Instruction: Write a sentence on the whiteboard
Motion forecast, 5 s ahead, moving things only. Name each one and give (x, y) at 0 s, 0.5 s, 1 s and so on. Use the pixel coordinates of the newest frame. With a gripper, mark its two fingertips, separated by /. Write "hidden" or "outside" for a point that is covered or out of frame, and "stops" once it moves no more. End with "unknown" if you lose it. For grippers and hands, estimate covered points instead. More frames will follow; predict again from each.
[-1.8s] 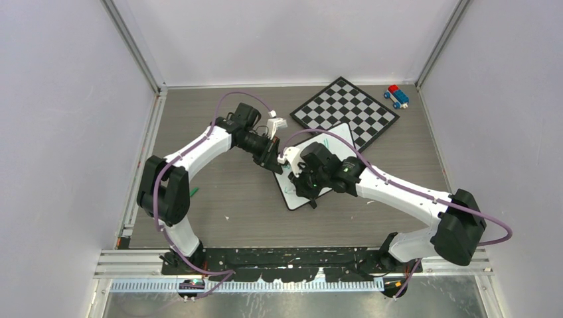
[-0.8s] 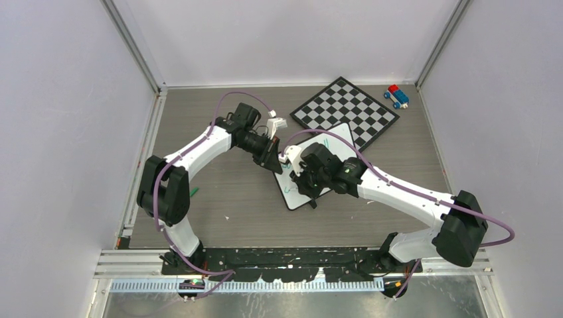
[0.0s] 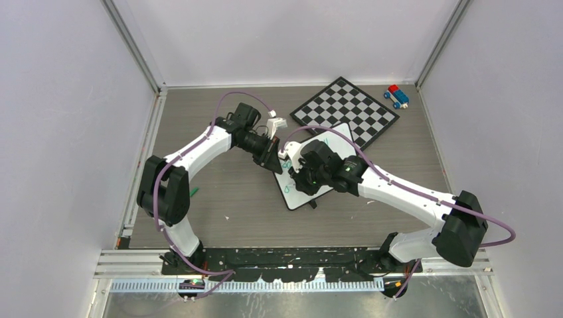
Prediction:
white marker with green ink: (298, 183) (303, 175) (304, 178) (305, 182) (304, 181) (303, 181) (303, 179) (308, 181) (314, 180) stops
robot's right gripper: (299, 187)/(300, 185) (302, 180)/(303, 178) (301, 180)/(303, 178) (307, 192)/(308, 190) (305, 198)/(306, 196) (301, 187)/(302, 185) (306, 184)/(307, 182) (306, 185)/(307, 183) (317, 180)/(318, 178) stops

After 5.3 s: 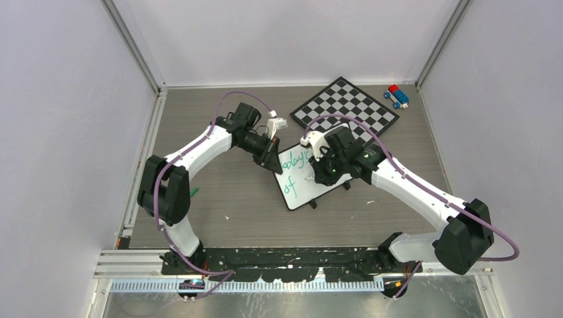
robot's right gripper: (317, 180)/(319, 178) (319, 178)/(320, 176) (319, 174)/(320, 172) (321, 185)/(323, 183) (317, 193)/(319, 191) (319, 178)/(321, 176) (322, 177)/(324, 175) (320, 181)/(322, 180) (322, 176)/(324, 175) (322, 175)/(324, 173) (325, 181)/(327, 179)

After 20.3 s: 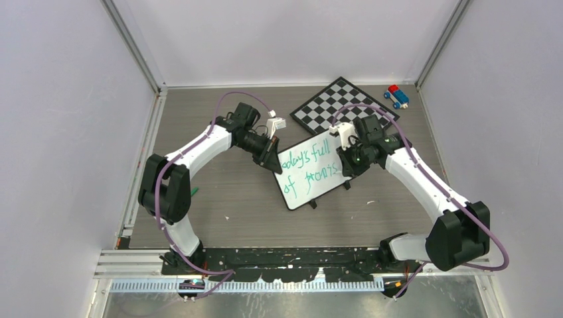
white marker with green ink: (347, 172) (349, 168) (350, 162) (350, 163) (352, 168) (354, 165) (356, 165) (351, 157) (342, 148) (334, 147) (326, 147)
robot's left gripper: (281, 171)/(282, 172) (281, 171)/(282, 172) (281, 172)/(282, 172) (282, 172)/(282, 172) (282, 172)/(282, 172) (282, 172)/(282, 172) (282, 172)/(282, 172) (279, 170)/(282, 172) (262, 148)/(275, 159) (193, 159)/(208, 166) (190, 187)/(200, 194)
robot's right gripper: (345, 174)/(347, 172) (347, 169)/(349, 168) (352, 162)/(354, 160) (348, 163)/(350, 162) (352, 170)/(354, 169) (354, 166)/(355, 165) (355, 167)/(357, 165) (352, 160)/(354, 159) (341, 150)/(343, 149) (330, 149)/(332, 148) (327, 149)/(328, 148)

